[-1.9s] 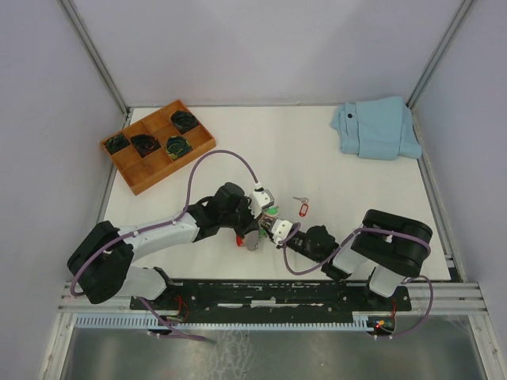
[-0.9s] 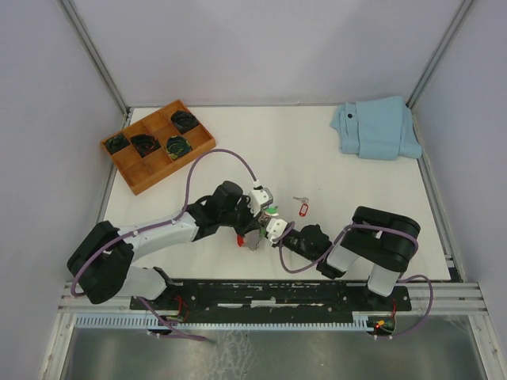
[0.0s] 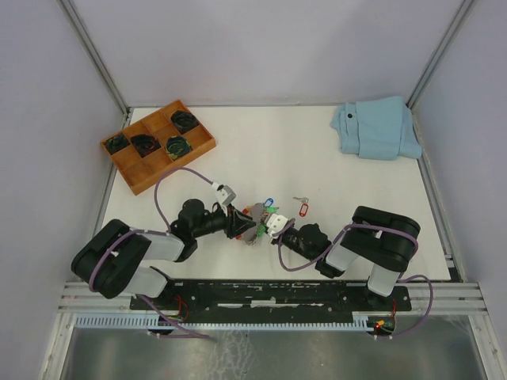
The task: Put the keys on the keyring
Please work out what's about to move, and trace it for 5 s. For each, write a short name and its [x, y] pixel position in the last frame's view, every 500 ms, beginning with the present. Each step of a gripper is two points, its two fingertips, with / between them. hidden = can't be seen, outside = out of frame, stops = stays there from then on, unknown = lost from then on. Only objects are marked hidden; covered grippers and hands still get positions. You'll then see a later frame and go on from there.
robot's left gripper: [253, 219]/[256, 223] [254, 219]/[257, 223] [258, 218]/[259, 221] [260, 222]/[260, 222] [260, 223]/[260, 223] [259, 229]/[259, 229] [260, 232]/[260, 232] [258, 229]/[258, 229] [256, 222]/[256, 222] stops
robot's right gripper: [260, 220]/[260, 220] [260, 220]/[260, 220] [259, 219]/[259, 219] [259, 219]/[259, 219] [260, 222]/[261, 219] [274, 217]/[286, 204] [288, 214]/[308, 200] [294, 207]/[310, 200] [299, 201]/[308, 198] [302, 202]/[305, 201] [306, 201]/[306, 201]

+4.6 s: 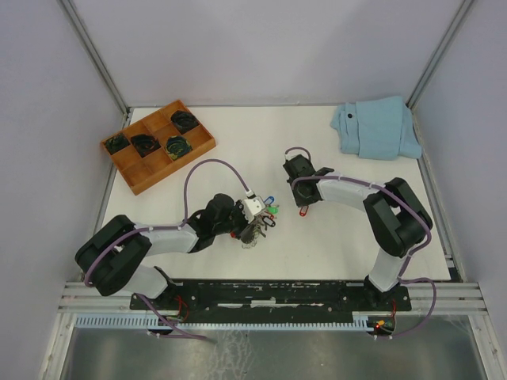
key with red tag: [302, 206] [304, 205] [300, 221] [304, 239] [300, 233] [297, 229] [297, 229] [297, 229] [292, 227] [284, 227] [279, 235]
robot's right gripper: [303, 202]/[306, 201] [305, 199]/[305, 199] [299, 218]/[299, 218] [301, 231]/[301, 231] [293, 219]/[293, 219] [293, 213]/[296, 212] [294, 220]/[296, 219] [294, 221]/[295, 221] [293, 222]/[293, 222] [284, 225]/[284, 225] [278, 230]/[278, 230]

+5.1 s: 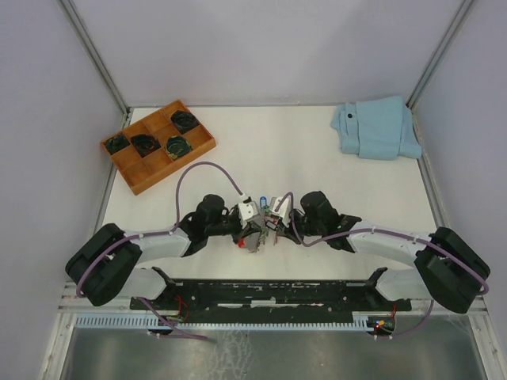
keyring with bunch of tagged keys: [257, 227] [257, 232] [257, 233] [257, 233] [257, 233] [257, 233] [257, 234] [257, 236] [256, 239] [256, 241] [259, 237]
robot's left gripper: [261, 229]/[261, 229] [263, 237]/[263, 237] [263, 237]/[263, 237] [263, 237]/[263, 237] [263, 237]/[263, 237] [263, 238]/[263, 238] [263, 238]/[263, 238] [263, 241]/[263, 241] [264, 245]/[264, 245] [265, 247]/[265, 247] [263, 240]/[263, 240]
robot's right gripper: [276, 233]/[276, 233] [269, 233]/[269, 233] [270, 234]/[270, 234] [270, 236]/[270, 236] [270, 236]/[270, 236] [270, 237]/[270, 237] [270, 239]/[270, 239] [269, 241]/[269, 241] [269, 245]/[269, 245] [264, 242]/[264, 242] [282, 235]/[282, 235]

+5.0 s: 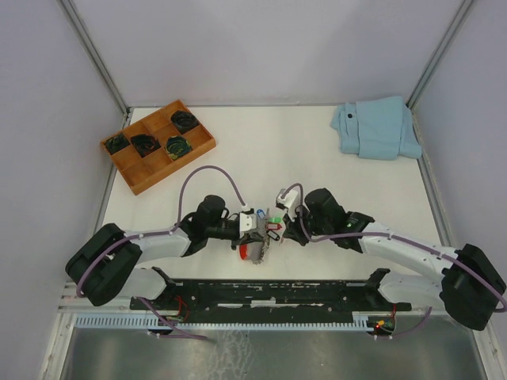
key with red tag: [283, 237] [298, 238] [298, 228] [297, 225] [296, 224] [297, 224] [300, 228] [303, 234] [304, 236] [300, 227] [300, 227]
robot's right gripper: [283, 235]/[283, 235] [305, 235]/[305, 235] [306, 224]/[306, 224] [303, 218]/[307, 217] [299, 221]/[306, 219] [301, 221]/[302, 220] [300, 219]/[300, 219] [305, 233]/[305, 233] [301, 226]/[301, 226] [297, 217]/[297, 217] [297, 219]/[300, 218]

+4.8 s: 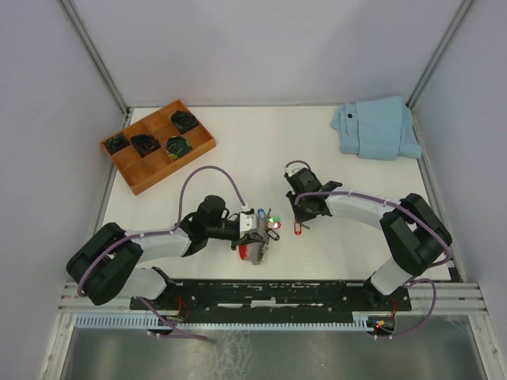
key with red tag: [300, 227] [300, 227] [298, 224] [295, 221] [289, 233] [285, 240] [279, 239] [274, 236] stops
robot's right gripper: [297, 219]/[299, 218] [298, 218]/[298, 218] [297, 219]/[297, 219] [293, 215]/[293, 215] [290, 228]/[290, 228] [287, 244]/[287, 244] [279, 235]/[279, 235] [275, 234]/[275, 234] [273, 236]/[273, 236] stops

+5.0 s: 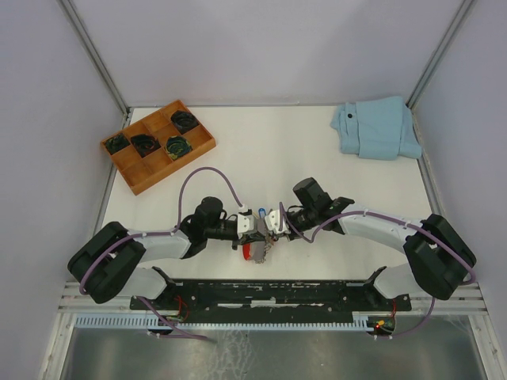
key with red tag: [272, 239] [272, 239] [272, 239] [272, 239] [272, 239] [272, 239] [272, 239] [271, 239] [270, 238] [273, 235] [289, 230]
robot's right gripper: [271, 238]/[271, 238] [273, 237]/[273, 237] [273, 237]/[273, 237] [272, 237]/[272, 237] [272, 238]/[272, 238] [273, 238]/[273, 238] [272, 238]/[272, 238] [272, 238]/[272, 238] [269, 236]/[269, 236] [271, 235]/[271, 235] [289, 229]/[289, 229]

